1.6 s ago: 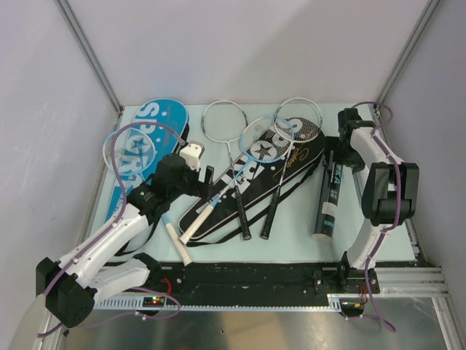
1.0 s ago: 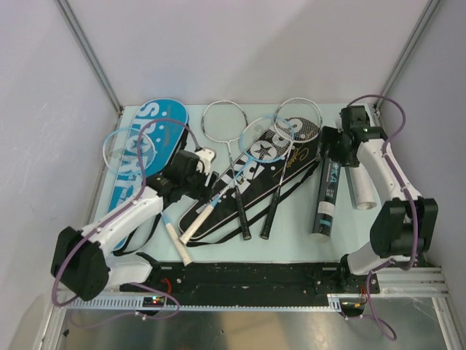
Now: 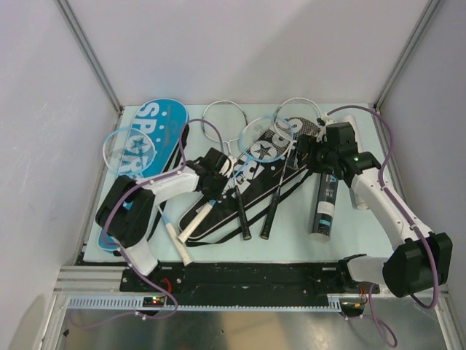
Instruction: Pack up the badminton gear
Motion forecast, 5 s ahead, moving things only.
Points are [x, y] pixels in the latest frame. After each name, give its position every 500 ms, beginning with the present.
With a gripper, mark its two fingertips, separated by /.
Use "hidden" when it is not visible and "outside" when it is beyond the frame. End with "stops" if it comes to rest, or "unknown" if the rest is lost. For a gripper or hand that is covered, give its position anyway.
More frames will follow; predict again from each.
blue badminton racket: [149, 191] [149, 191] [149, 191] [149, 191] [149, 190] [149, 185] [165, 177] [175, 179] [180, 176] [191, 169] [213, 154]
robot's left gripper: [219, 198]/[219, 198] [219, 190]/[219, 190] [195, 187]/[203, 186] [153, 199]/[160, 194] [155, 205]/[156, 204] [155, 193]/[155, 193] [170, 185]/[170, 185] [180, 186]/[180, 186] [188, 187]/[188, 187] [188, 187]/[196, 180] [168, 166]/[182, 163]
robot's right gripper: [288, 164]/[309, 166] [274, 172]/[293, 178] [257, 171]/[273, 178] [259, 170]/[276, 175] [261, 169]/[278, 175] [243, 177]/[261, 179] [198, 194]/[214, 192] [192, 208]/[207, 207] [194, 211]/[206, 210] [204, 213]/[206, 213] [214, 203]/[216, 203]

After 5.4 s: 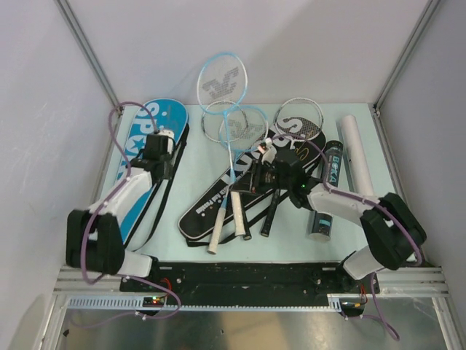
blue badminton racket: [229, 143] [245, 137] [261, 131] [252, 142] [237, 158] [232, 171] [231, 183] [231, 187] [232, 185] [235, 182] [235, 182]
blue racket bag: [143, 172] [143, 172] [143, 172] [148, 172] [156, 173] [160, 174] stops
robot's left gripper: [150, 170]/[163, 172] [149, 182]/[159, 184] [152, 185]/[157, 187] [157, 185]/[157, 185] [164, 172]/[164, 172] [176, 177]/[176, 177] [179, 179]/[179, 179] [171, 179]/[182, 179] [173, 180]/[186, 181] [172, 180]/[180, 181] [176, 181]/[177, 181]
robot's right gripper: [230, 188]/[232, 189] [252, 179]/[254, 180] [257, 180]/[259, 181] [257, 181]/[259, 182] [242, 203]/[244, 203] [238, 228]/[241, 228] [242, 233]/[244, 233] [242, 233]/[245, 233] [243, 230]/[245, 230] [245, 227]/[248, 227] [246, 227]/[248, 228]

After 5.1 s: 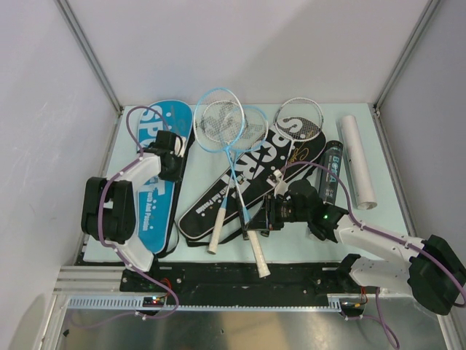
blue badminton racket: [235, 182] [234, 189] [231, 199] [212, 202] [193, 181] [186, 171] [183, 166] hidden hidden hidden hidden
blue racket bag: [161, 174] [163, 174] [169, 171] [170, 170] [170, 170] [172, 171] [174, 170] [175, 170] [178, 173] stops
robot's left gripper: [176, 181]/[176, 181] [176, 176]/[176, 176] [178, 171]/[178, 171] [179, 169]/[179, 169] [180, 168]/[180, 168] [182, 171]/[182, 171] [183, 169]/[183, 169] [183, 169]/[183, 169] [174, 174]/[181, 167] [161, 182]/[178, 170] [152, 183]/[171, 171]
robot's right gripper: [246, 227]/[248, 228] [244, 232]/[246, 232] [240, 239]/[242, 239] [225, 242]/[227, 243] [199, 214]/[202, 215] [193, 199]/[196, 200] [185, 198]/[187, 199] [177, 201]/[180, 201] [191, 193]/[200, 195] [197, 182]/[210, 185] [194, 180]/[206, 183]

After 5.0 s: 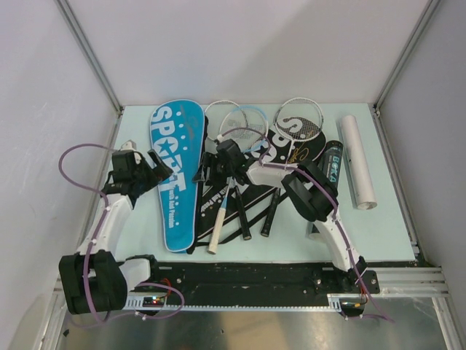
blue racket bag: [178, 174] [177, 174] [183, 174] [199, 177] [214, 175] [215, 177] [213, 185] [213, 186] [214, 187] [214, 191] [212, 194]
robot's left gripper: [152, 183]/[170, 171] [146, 177]/[163, 163] [139, 157]/[156, 142] [129, 132]/[145, 116] [129, 125]/[143, 108] [131, 127]/[144, 111] [131, 140]/[140, 125] [130, 138]/[136, 126] [135, 132]/[135, 132] [136, 132]/[136, 132] [138, 136]/[138, 136]
robot's right gripper: [194, 181]/[206, 184] [194, 182]/[194, 182] [191, 176]/[191, 176] [207, 182]/[207, 182] [220, 176]/[220, 176] [225, 186]/[225, 186] [224, 191]/[224, 191] [224, 193]/[224, 193] [223, 196]/[223, 196] [202, 173]/[208, 167] [168, 159]/[174, 153]

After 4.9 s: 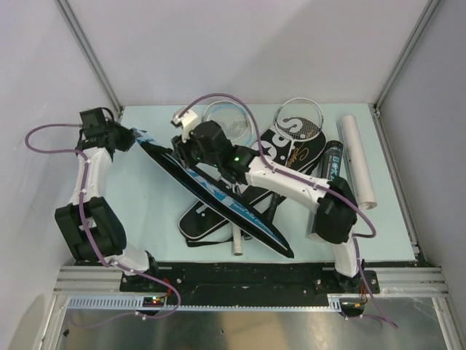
blue racket bag: [213, 193] [212, 196] [212, 198] [211, 199] [211, 201] stops
robot's left gripper: [138, 135]/[138, 135] [138, 137]/[138, 137] [138, 140]/[138, 140] [139, 141]/[139, 141] [139, 143]/[139, 143] stops
robot's right gripper: [173, 156]/[180, 150] [161, 162]/[164, 156] [152, 163]/[153, 155] [146, 159]/[147, 152] [144, 155]/[145, 148] [144, 155]/[145, 148] [146, 156]/[147, 145] [145, 156]/[146, 147] [145, 156]/[145, 148] [144, 156]/[144, 151] [149, 158]/[149, 157]

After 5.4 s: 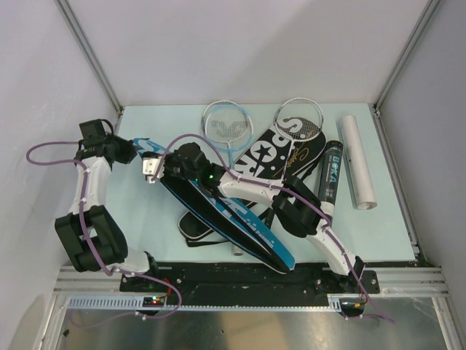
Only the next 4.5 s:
blue racket bag: [213, 205] [217, 209] [221, 214] [218, 207] [213, 194] stops
robot's left gripper: [139, 148]/[139, 148] [145, 153]/[145, 153] [148, 156]/[148, 156] [149, 158]/[149, 158] [132, 149]/[132, 149] [131, 148]/[131, 148] [132, 150]/[132, 150] [130, 153]/[130, 153] [128, 155]/[128, 155] [128, 157]/[128, 157]
robot's right gripper: [151, 159]/[151, 159] [158, 164]/[158, 164] [160, 167]/[160, 167] [161, 171]/[161, 171] [164, 190]/[164, 190] [165, 178]/[166, 172] [162, 144]/[165, 141] [156, 157]/[162, 154] [157, 167]/[162, 164] [152, 173]/[158, 171]

